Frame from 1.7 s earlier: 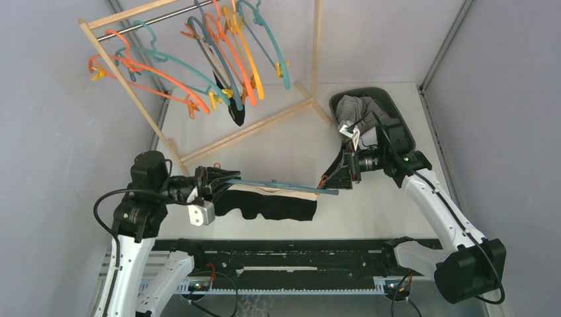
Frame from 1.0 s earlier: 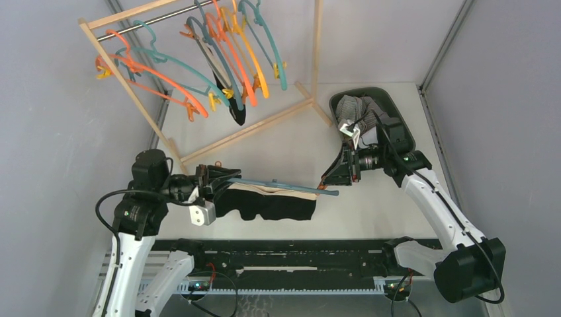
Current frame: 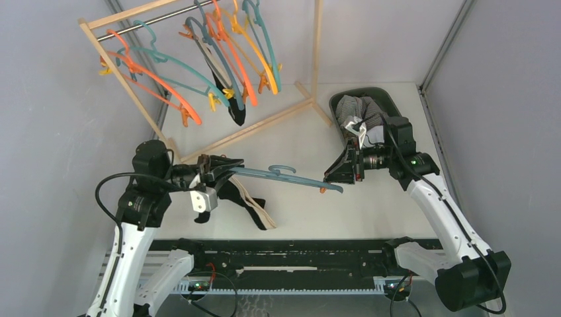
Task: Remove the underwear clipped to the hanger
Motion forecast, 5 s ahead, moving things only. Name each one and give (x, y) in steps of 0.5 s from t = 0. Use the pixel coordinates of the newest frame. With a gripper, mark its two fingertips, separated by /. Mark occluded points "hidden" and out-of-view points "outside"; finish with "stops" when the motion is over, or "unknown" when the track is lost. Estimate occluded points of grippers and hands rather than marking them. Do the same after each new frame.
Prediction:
blue hanger with orange clips: (277, 177) (277, 176) (277, 176) (281, 174) (288, 177) (296, 179) (300, 182) (305, 184) stops
black underwear with beige waistband: (235, 200) (237, 204) (238, 208) (240, 209) (245, 210) (251, 211) (253, 211) (255, 211) stops
robot's left gripper: (245, 162)/(245, 165) (243, 161)/(243, 163) (245, 164)/(245, 166) (249, 164)/(249, 166) (250, 163)/(251, 165) (244, 154)/(251, 184) (250, 155)/(258, 176) (254, 162)/(260, 176) (257, 167)/(261, 178) (259, 172)/(261, 176) (258, 171)/(262, 181)
robot's right gripper: (324, 178)/(324, 174) (328, 172)/(330, 157) (326, 181)/(329, 156) (314, 180)/(315, 164) (311, 175)/(311, 173) (324, 180)/(325, 178) (333, 181)/(333, 180) (337, 184)/(338, 183) (337, 185)/(337, 183) (337, 182)/(337, 181) (337, 179)/(337, 178)

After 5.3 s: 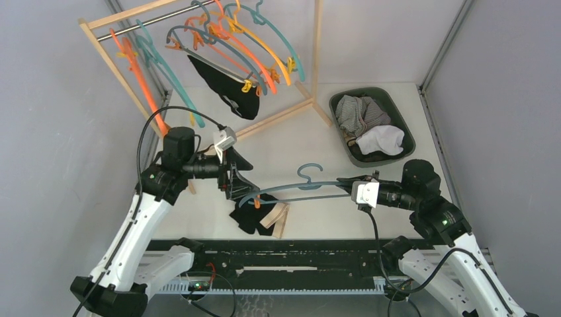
blue hanger with orange clips: (306, 189) (301, 196) (298, 198) (298, 193) (278, 178) (257, 162) (214, 143) (178, 132) (162, 113) (152, 85) (161, 74)
robot's left gripper: (253, 168)/(259, 188) (249, 169)/(253, 196) (254, 183)/(255, 207) (256, 188)/(258, 208) (257, 195)/(257, 195) (222, 182)/(222, 183) (176, 176)/(177, 176) (155, 166)/(155, 166) (146, 154)/(146, 154) (130, 122)/(131, 122) (139, 104)/(140, 104)
robot's right gripper: (336, 181)/(336, 180) (329, 189)/(329, 187) (325, 186)/(325, 184) (325, 179)/(325, 178) (324, 176)/(324, 173) (330, 176)/(341, 145) (338, 166)/(353, 140) (335, 166)/(348, 141) (328, 172)/(340, 147) stops

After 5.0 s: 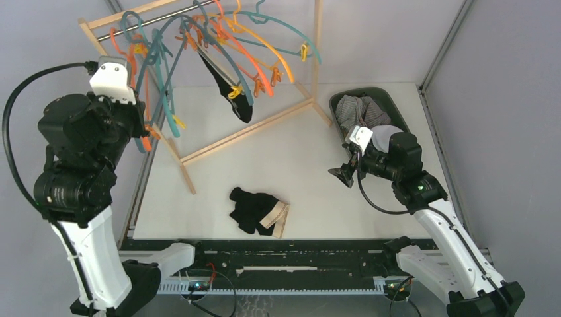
blue hanger with orange clips: (162, 73) (182, 67) (181, 61) (185, 55) (187, 54) (183, 55) (185, 55) (186, 54) (184, 58) (183, 64) (181, 67)
blue hanger with yellow and orange clips: (219, 56) (231, 52) (223, 50) (225, 47) (230, 47) (234, 50) stops
black underwear with cream waistband: (230, 85) (244, 83) (236, 90) (249, 76) (257, 69) (255, 74) (244, 79) stops
orange hanger: (140, 88) (139, 88) (139, 88) (139, 88) (135, 88) (128, 87) (125, 87) (126, 87) (128, 87) stops
teal hanger: (162, 76) (164, 76) (163, 76) (158, 77) stops
orange hanger: (238, 48) (244, 48) (233, 49) (231, 47) (235, 47) (241, 48) (245, 48) stops
yellow hanger: (253, 41) (255, 43) (242, 46) (241, 44) (245, 44) (248, 46) (252, 46) stops
teal hanger: (272, 32) (273, 33) (256, 40) (254, 41) (258, 41) (261, 42) (263, 43) (269, 41) (270, 40) (269, 40) (266, 42)
robot's left gripper: (141, 101)/(142, 101) (175, 80)/(175, 80) (184, 68)/(185, 69) (167, 72)/(167, 72) (173, 74)/(173, 74) (169, 79)/(169, 79) (169, 74)/(169, 74) (170, 75)/(171, 75) (173, 76)/(173, 76) (161, 79)/(170, 81) (145, 93)/(179, 101)
robot's right gripper: (329, 169)/(341, 146) (329, 170)/(341, 147) (329, 172)/(341, 149) (329, 173)/(341, 150) (327, 176)/(338, 152) (327, 177)/(337, 153) (327, 178)/(337, 154) (327, 178)/(337, 154) (327, 179)/(336, 154) (326, 179)/(336, 155) (320, 184)/(328, 159)

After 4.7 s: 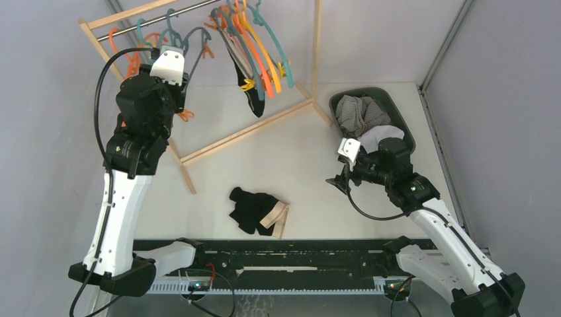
black underwear with beige waistband: (258, 212) (258, 212) (258, 212) (258, 213) (277, 200) (314, 170) (361, 129) (377, 118) (369, 135) stops
teal hanger: (269, 40) (264, 43) (261, 43) stops
robot's left gripper: (155, 81)/(175, 85) (146, 115)/(183, 126) (167, 141)/(199, 157) (167, 144)/(199, 162) (164, 146)/(197, 164) (158, 146)/(192, 160) (159, 148)/(194, 161) (162, 148)/(196, 162) (167, 145)/(200, 160) (170, 122)/(201, 137) (190, 84)/(221, 101)
robot's right gripper: (326, 179)/(336, 155) (308, 193)/(312, 166) (281, 215)/(279, 191) (272, 220)/(270, 206) (277, 201)/(277, 200) (316, 146)/(316, 145) (384, 96)/(385, 95) (381, 106)/(382, 106) (360, 131)/(366, 129) (359, 118)/(381, 108) (349, 140)/(369, 126)

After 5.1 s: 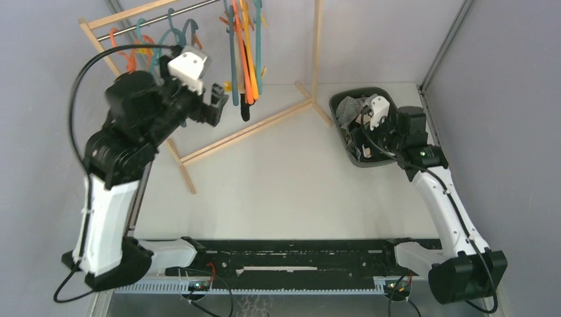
blue hanger with yellow and orange clips: (233, 52) (234, 52) (231, 52) (227, 51) (223, 51) (223, 50) (221, 52) (218, 52) (217, 51) (216, 49) (211, 63)
black underwear with cream waistband: (243, 79) (245, 79) (242, 78) (241, 77) (242, 77) (243, 78) (241, 79) (237, 75) (233, 70) (230, 65) (227, 81)
robot's left gripper: (198, 78)/(227, 95) (226, 68)/(248, 79) (208, 59)/(229, 67) (206, 58)/(230, 65) (209, 57)/(225, 60) (217, 53)/(226, 55) (222, 57)/(224, 57) (211, 57)/(214, 58) (213, 61)/(215, 62) (213, 57)/(215, 57) (206, 63)/(208, 64)
robot's right gripper: (347, 146)/(367, 132) (346, 156)/(365, 140) (345, 156)/(363, 141) (345, 157)/(362, 141) (344, 157)/(361, 141) stops

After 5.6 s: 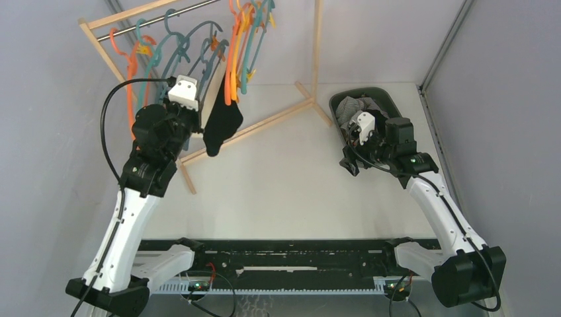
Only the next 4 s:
blue hanger with orange clips: (182, 65) (182, 65) (181, 66) (184, 66) (186, 67) (190, 67) (192, 63) (193, 60) (194, 58)
blue hanger with yellow and orange clips: (202, 84) (211, 119) (221, 155) (239, 170) (258, 180) (274, 190) (275, 192) stops
black underwear with cream waistband: (220, 109) (221, 143) (222, 178) (237, 189) (255, 194) (270, 197) (271, 199) (272, 202) (270, 207)
orange hanger: (137, 87) (133, 87) (129, 87) (134, 86) (141, 84) (146, 83) (146, 80) (147, 77) (145, 75)
teal hanger: (153, 77) (152, 77) (150, 77) (155, 77) (161, 76) (166, 75) (168, 72) (171, 69) (170, 67)
robot's left gripper: (199, 101)/(201, 101) (187, 134)/(189, 135) (198, 173)/(199, 175) (229, 175)/(230, 177) (242, 179)/(242, 181) (245, 187)/(245, 190) stops
robot's right gripper: (340, 162)/(356, 145) (339, 163)/(355, 146) (337, 162)/(353, 145) (333, 162)/(348, 143) (330, 167)/(340, 146) (331, 180)/(334, 161) (329, 186)/(329, 169) (328, 189)/(327, 178) (327, 187)/(326, 184)

